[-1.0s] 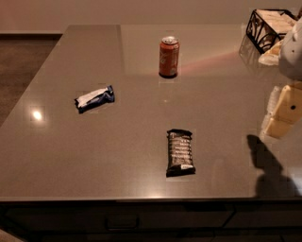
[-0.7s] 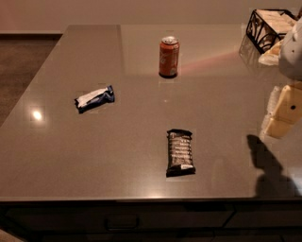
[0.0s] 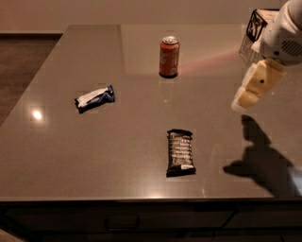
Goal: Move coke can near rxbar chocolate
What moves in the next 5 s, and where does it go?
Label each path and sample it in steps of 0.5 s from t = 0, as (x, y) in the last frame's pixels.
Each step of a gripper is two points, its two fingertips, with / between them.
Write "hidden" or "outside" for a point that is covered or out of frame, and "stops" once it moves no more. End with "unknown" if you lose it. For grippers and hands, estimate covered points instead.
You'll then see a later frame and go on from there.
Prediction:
red coke can: (169, 57) (169, 57) (169, 57) (169, 57) (169, 57) (169, 57) (169, 57) (172, 54) (174, 54) (176, 64) (177, 79)
robot gripper: (237, 108)/(254, 47) (209, 87)/(236, 39) (190, 74)/(220, 35) (177, 67)/(207, 31) (168, 62)/(198, 30) (162, 58)/(187, 32) (162, 56)/(173, 40) (165, 54)/(175, 41) (168, 55)/(176, 41) (171, 68)/(179, 50) (174, 85)/(181, 61)

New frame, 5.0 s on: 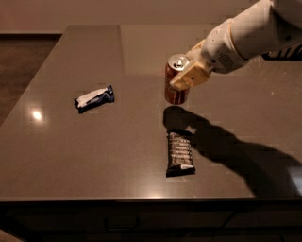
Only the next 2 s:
red coke can: (177, 79) (179, 92) (181, 103) (181, 104) (181, 106)
robot gripper: (174, 85)/(181, 61) (177, 98)/(183, 72) (180, 107)/(185, 81) (180, 114)/(186, 79) (181, 121)/(187, 77)

